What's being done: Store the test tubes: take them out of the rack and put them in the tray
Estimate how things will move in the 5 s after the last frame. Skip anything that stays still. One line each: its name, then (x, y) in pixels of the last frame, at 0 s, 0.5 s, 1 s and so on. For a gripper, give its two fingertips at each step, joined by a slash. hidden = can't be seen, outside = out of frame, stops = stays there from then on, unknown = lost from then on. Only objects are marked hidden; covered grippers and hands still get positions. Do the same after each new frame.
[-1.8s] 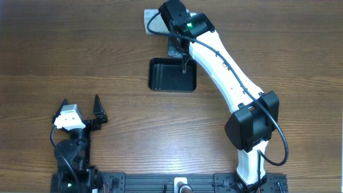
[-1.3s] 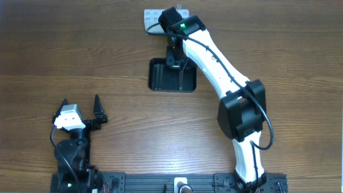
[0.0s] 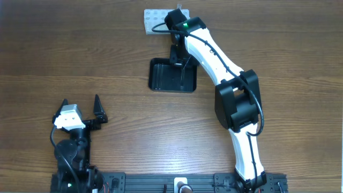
robot's right gripper: (184, 66)/(185, 66) (182, 65)/(183, 65) (179, 70)/(187, 70) (171, 31)/(185, 32) outside (171, 3)/(191, 1) (166, 5)/(185, 2) (165, 4)/(184, 1) (165, 4)/(184, 1) (166, 7)/(184, 4) (173, 6)/(178, 6)

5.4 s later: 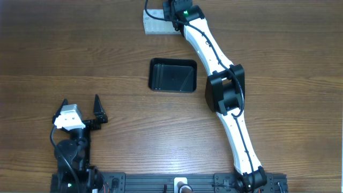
clear test tube: hidden hidden hidden hidden (177, 57) (175, 66) (175, 72) (175, 76) stops
robot's right gripper: (174, 6)/(177, 6) (175, 5)/(177, 5) outside (182, 13)/(184, 13) (178, 45)/(180, 45) (174, 54)/(176, 55) (176, 61)/(178, 61) (176, 66)/(178, 66) (176, 67)/(178, 67) (174, 69)/(180, 70) (167, 64)/(182, 65)

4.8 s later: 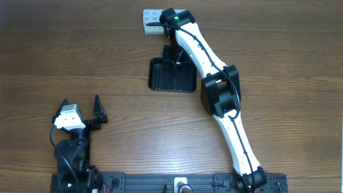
robot's right gripper: (170, 68)/(181, 70) (173, 49)/(195, 46) (203, 40)/(235, 33) (235, 66)/(272, 62) (247, 22)/(286, 22) (246, 47)/(282, 49) (253, 84)/(285, 90) (246, 96)/(276, 101) stops

